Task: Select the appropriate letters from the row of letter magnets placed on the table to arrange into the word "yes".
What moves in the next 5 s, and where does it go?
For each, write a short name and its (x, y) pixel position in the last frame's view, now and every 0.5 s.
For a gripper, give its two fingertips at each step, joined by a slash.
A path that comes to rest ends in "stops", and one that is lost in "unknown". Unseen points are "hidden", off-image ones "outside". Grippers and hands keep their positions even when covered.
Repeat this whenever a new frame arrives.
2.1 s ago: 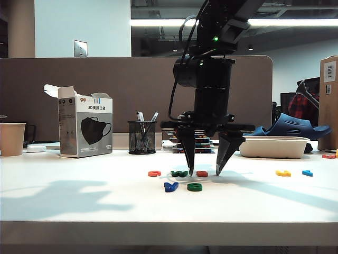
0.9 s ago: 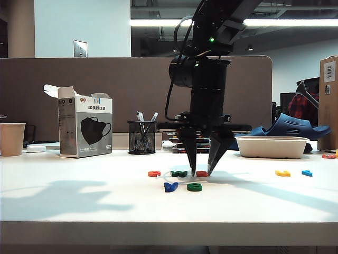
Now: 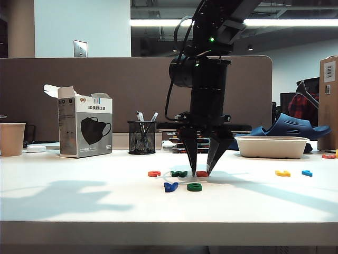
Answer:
red letter s magnet: (202, 174) (202, 174) (202, 174) (203, 171) (214, 152) (231, 118) (234, 112) (232, 102) (226, 95) (219, 91) (219, 84)
robot's right gripper: (192, 178)/(206, 178) (195, 178)/(204, 178) (195, 178)/(204, 178) (196, 177)/(206, 177) (205, 154)/(214, 154) (227, 120)/(237, 120) (227, 110)/(237, 111) (228, 101)/(239, 102) (224, 96)/(234, 97) (214, 93)/(224, 95) (215, 80)/(225, 82)

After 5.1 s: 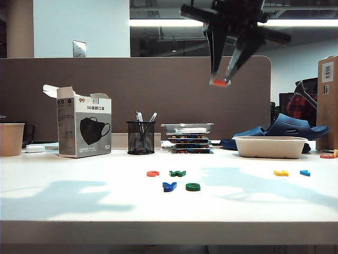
red letter s magnet: (219, 83) (228, 132) (228, 166) (222, 186) stops
robot's right gripper: (215, 84)/(225, 87) (226, 138)/(237, 141) (221, 171)/(232, 173) (215, 188)/(226, 190) (216, 189)/(227, 191) (216, 190)/(231, 192) (209, 185)/(231, 189) (209, 153)/(228, 156) (266, 82)/(267, 82) (336, 20)/(337, 20) outside

